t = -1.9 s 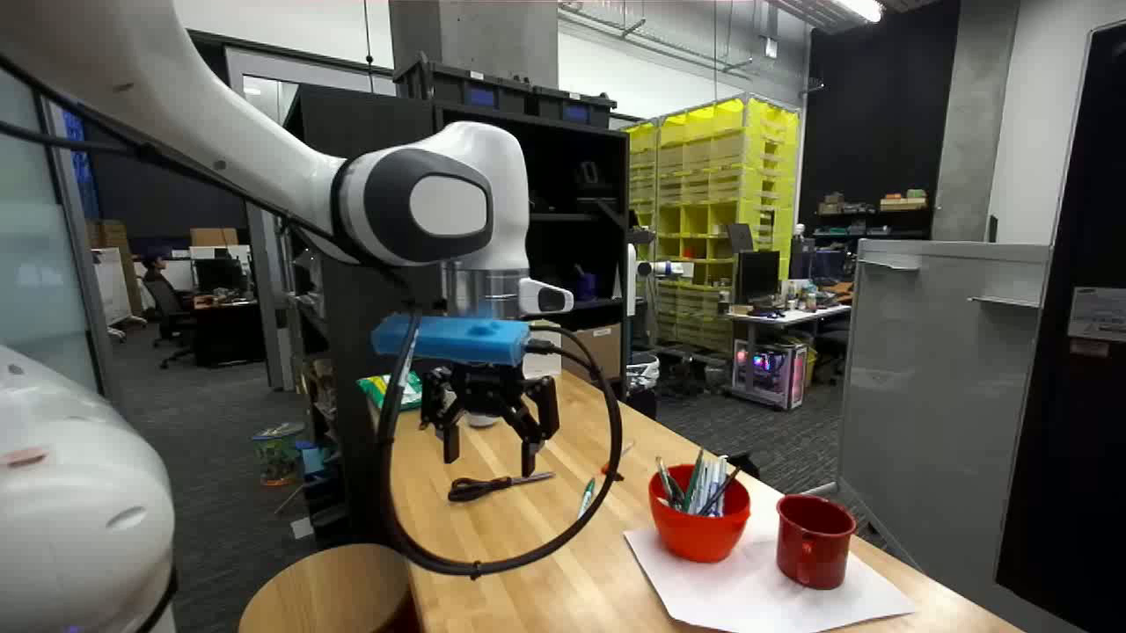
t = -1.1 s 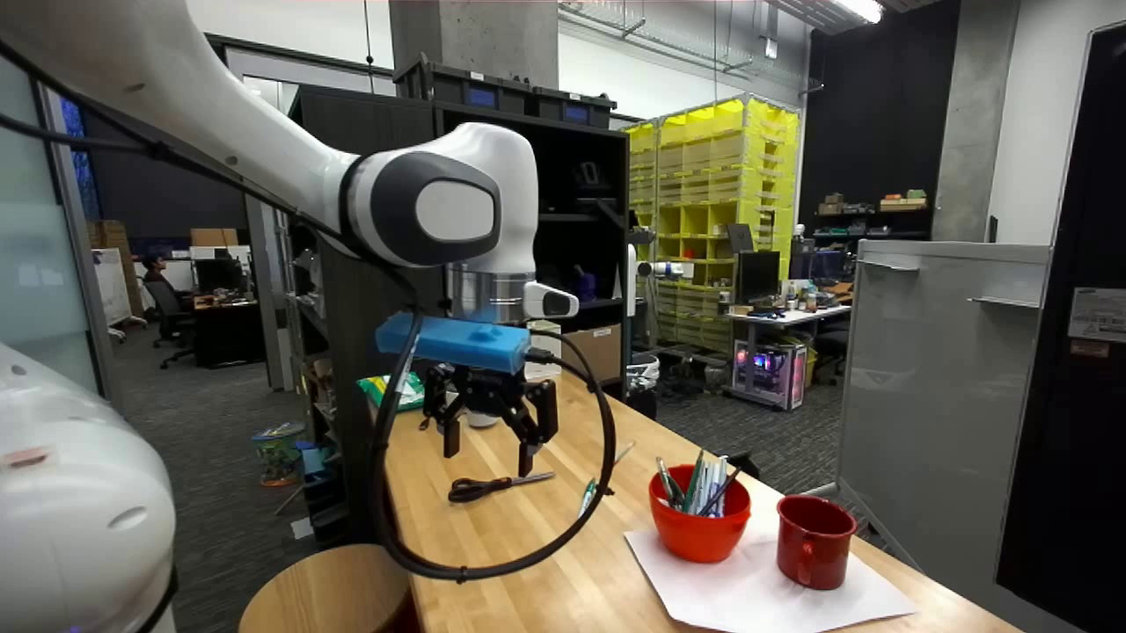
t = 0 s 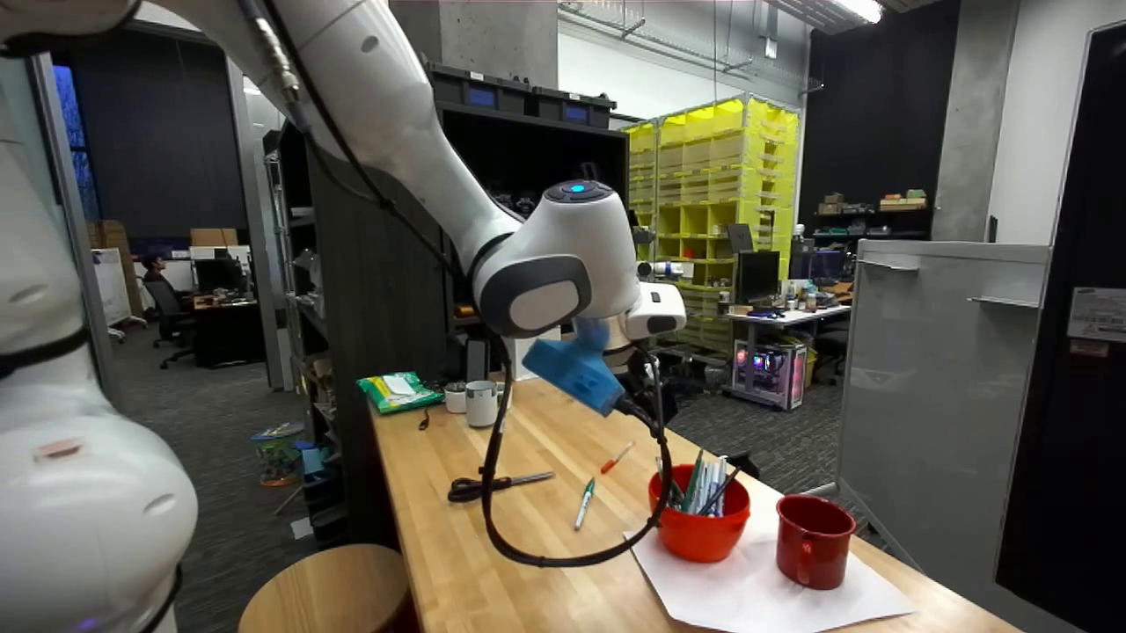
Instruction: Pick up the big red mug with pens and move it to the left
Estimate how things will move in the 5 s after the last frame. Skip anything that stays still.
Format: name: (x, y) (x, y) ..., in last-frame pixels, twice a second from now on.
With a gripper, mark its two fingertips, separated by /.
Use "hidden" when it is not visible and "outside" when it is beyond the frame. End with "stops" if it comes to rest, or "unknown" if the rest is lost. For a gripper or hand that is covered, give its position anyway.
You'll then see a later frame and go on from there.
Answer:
gripper: (655, 433)/(609, 407) (727, 479)/(674, 460) (737, 466)/(682, 450) (739, 471)/(683, 455) (725, 464)/(670, 452) (701, 457)/(646, 444) (705, 446)/(649, 435) (707, 461)/(652, 449) (713, 483)/(657, 469) stops

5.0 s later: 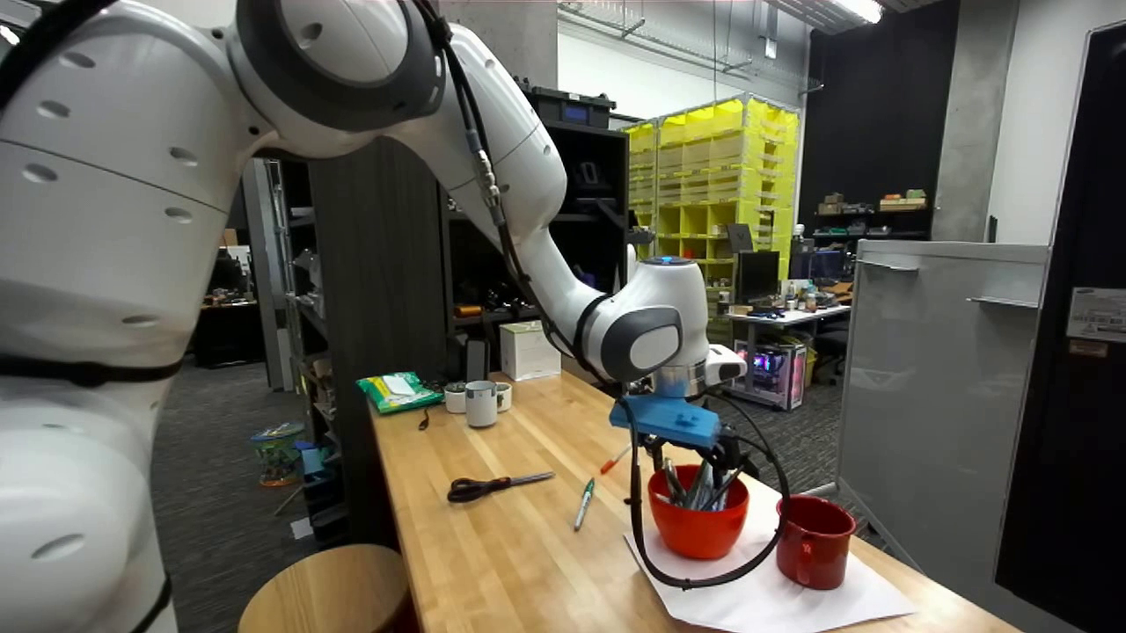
gripper: (717, 486)/(662, 471) (711, 484)/(657, 469) (708, 479)/(654, 466) (709, 486)/(655, 471) (704, 497)/(656, 483) (691, 493)/(671, 487) (692, 492)/(672, 486) (697, 494)/(666, 485) (709, 491)/(655, 476) (707, 483)/(652, 471) (694, 472)/(639, 461)

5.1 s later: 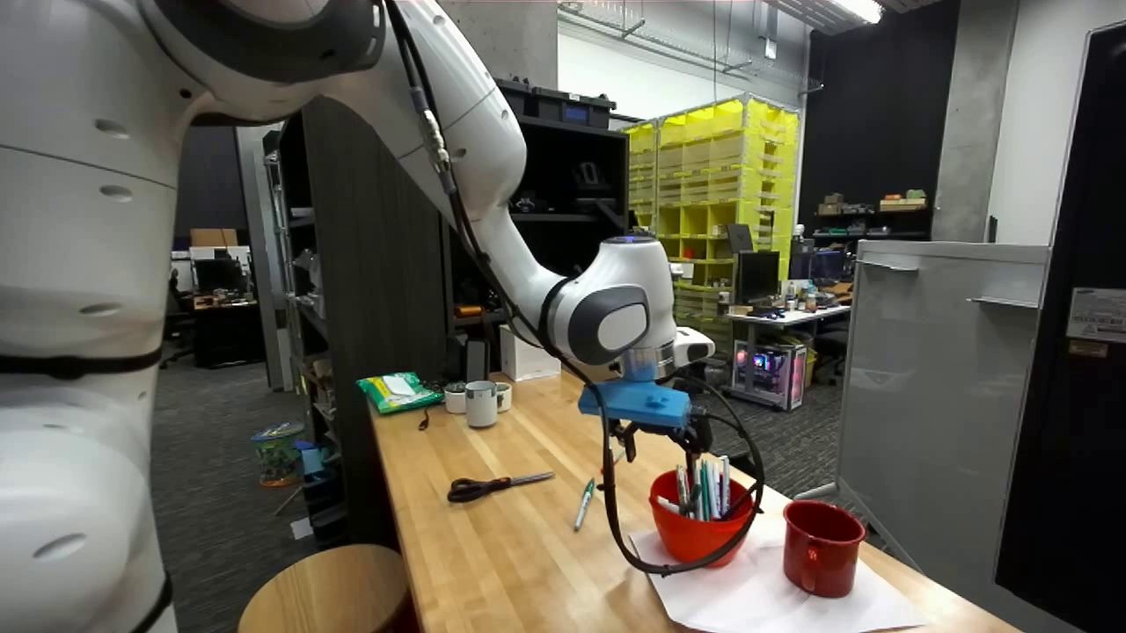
big red mug with pens: (702, 519) (702, 519) (702, 519) (702, 519) (702, 519) (702, 518) (701, 517) (704, 507) (704, 503) (698, 483) (688, 455)
gripper: (690, 471)/(635, 460) (677, 471)/(621, 461) (670, 474)/(615, 465) (669, 485)/(615, 475) (673, 492)/(618, 483) (680, 501)/(626, 492) (674, 505)/(642, 500) (664, 501)/(659, 500) (665, 499)/(661, 498) (663, 488)/(659, 488) (653, 459)/(650, 459)

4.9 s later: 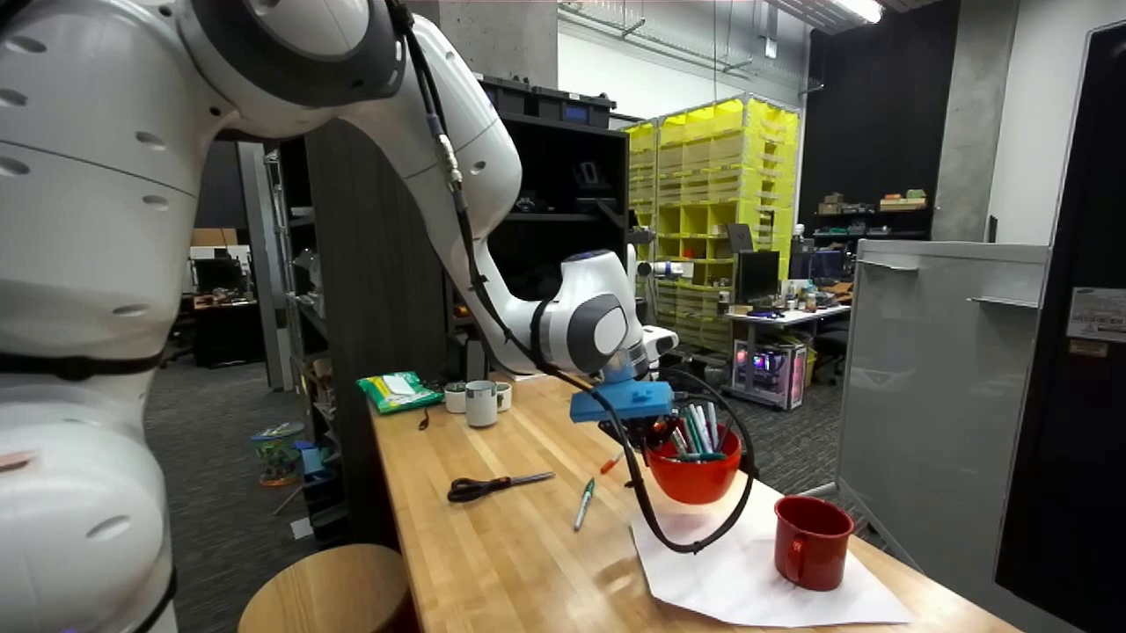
big red mug with pens: (691, 459) (669, 433) (644, 408) (610, 400) (588, 402) (566, 398) (552, 397) (552, 404) (551, 411) stops
gripper: (656, 464)/(652, 464) (635, 439)/(632, 440) (618, 420)/(615, 421) (586, 416)/(583, 418) (571, 419)/(569, 420) (550, 407)/(548, 409) (538, 409)/(536, 411) (536, 419)/(535, 421) (543, 416)/(534, 424) (551, 400)/(534, 417) (568, 375)/(548, 394)

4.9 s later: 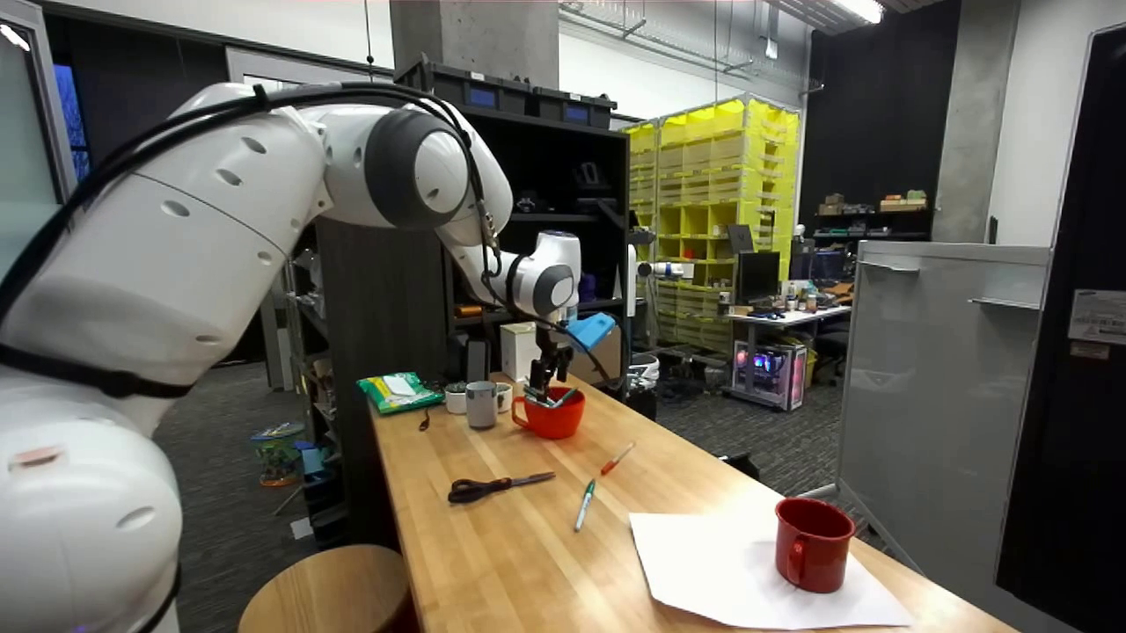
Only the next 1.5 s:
gripper: (561, 381)/(543, 400) (600, 372)/(570, 391) (645, 395)/(600, 409) (681, 429)/(625, 432)

